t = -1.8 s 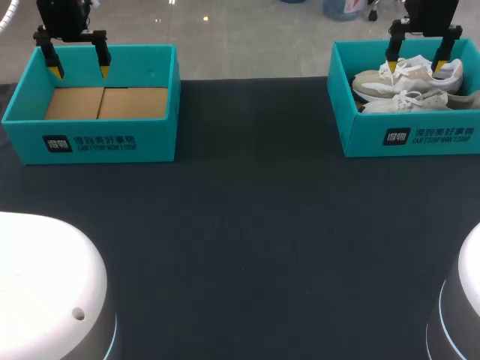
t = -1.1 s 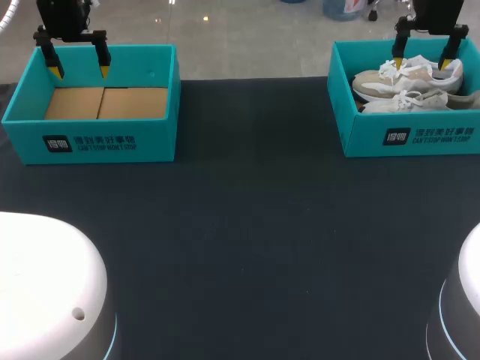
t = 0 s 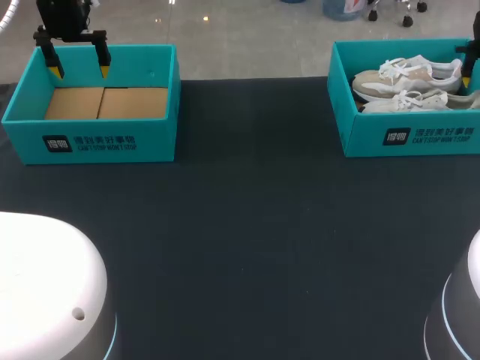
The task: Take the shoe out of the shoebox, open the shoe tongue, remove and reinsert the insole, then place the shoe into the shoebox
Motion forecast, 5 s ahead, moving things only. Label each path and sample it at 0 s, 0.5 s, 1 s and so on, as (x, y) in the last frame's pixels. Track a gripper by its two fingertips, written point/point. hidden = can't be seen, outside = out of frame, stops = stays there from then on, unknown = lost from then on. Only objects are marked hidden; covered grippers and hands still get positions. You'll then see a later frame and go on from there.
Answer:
white sneaker: (422, 112) (422, 112) (422, 112) (422, 112) (424, 106) (425, 93) (425, 71) (425, 49) (427, 51) (416, 61) (402, 82)
right gripper: (466, 88)/(478, 90) (469, 97)/(478, 100) (464, 110)/(478, 112) (463, 117)/(478, 119) (471, 111)/(478, 113) (476, 98)/(478, 99) (478, 72)/(478, 73) (478, 47)/(478, 47) (478, 47)/(478, 48) (475, 59)/(478, 60) (465, 80)/(477, 82)

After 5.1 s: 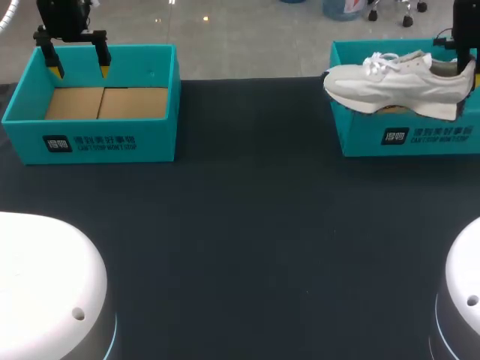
white sneaker: (400, 87) (367, 129) (337, 153) (323, 167) (308, 177) (291, 186) (275, 207) (266, 223) (266, 226) stops
right gripper: (463, 85)/(475, 86) (436, 120)/(449, 121) (408, 141)/(421, 142) (393, 152)/(406, 153) (377, 162)/(390, 164) (360, 173)/(374, 175) (341, 194)/(355, 196) (328, 211)/(341, 212) (324, 216)/(339, 218) (314, 218)/(342, 218) (302, 217)/(344, 213)

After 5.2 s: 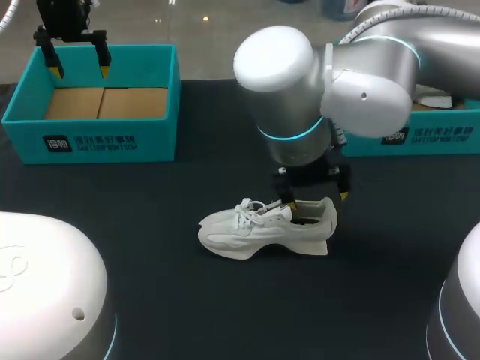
right gripper: (296, 211)/(343, 201) (295, 209)/(337, 188) (301, 209)/(332, 182) (311, 209)/(327, 176) (319, 210)/(328, 173) (321, 208)/(329, 172) (343, 208)/(341, 171) (355, 214)/(350, 174) (361, 216)/(355, 177) (370, 230)/(366, 192) (360, 233)/(360, 196)

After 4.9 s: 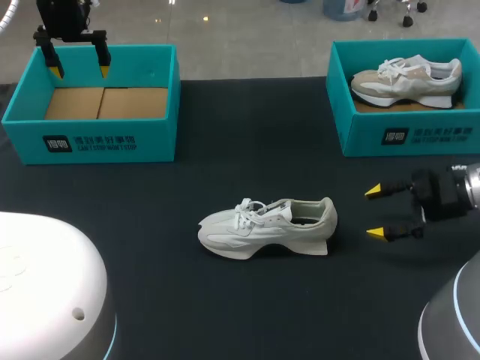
left gripper: (61, 79)/(105, 79) (61, 79)/(105, 79) (61, 79)/(105, 79) (61, 79)/(105, 79) (61, 79)/(105, 79) (61, 79)/(105, 79) (68, 84)/(113, 81) (93, 101)/(138, 94) (126, 123)/(172, 116) (134, 130)/(180, 124) (134, 130)/(179, 124)
right gripper: (366, 232)/(365, 195) (338, 237)/(340, 201) (329, 239)/(331, 204) (320, 240)/(323, 207) (311, 242)/(315, 209) stops

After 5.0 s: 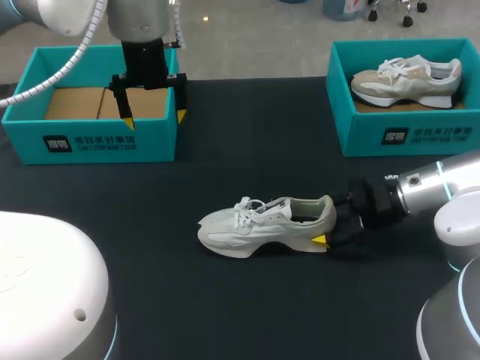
left gripper: (134, 130)/(179, 124) (148, 142)/(193, 133) (186, 167)/(233, 169) (212, 178)/(258, 182) (238, 189)/(282, 195) (252, 198)/(289, 204) (247, 206)/(270, 209) (242, 213)/(251, 213) (217, 214)/(221, 214) (204, 223)/(212, 221) (199, 227)/(221, 226)

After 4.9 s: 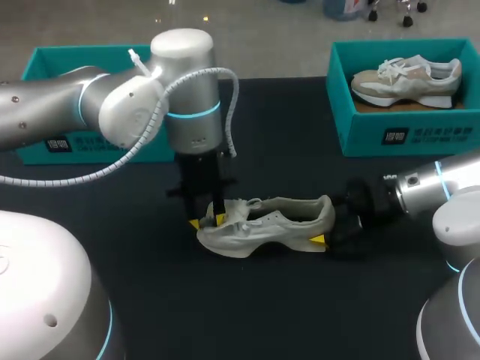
left gripper: (199, 231)/(220, 227) (199, 212)/(225, 219) (198, 192)/(230, 211) (212, 177)/(239, 201) (235, 165)/(251, 189) (253, 165)/(264, 190) (269, 175)/(279, 200) (285, 184)/(293, 210) (289, 193)/(296, 217) (286, 203)/(292, 223) (283, 212)/(287, 229)

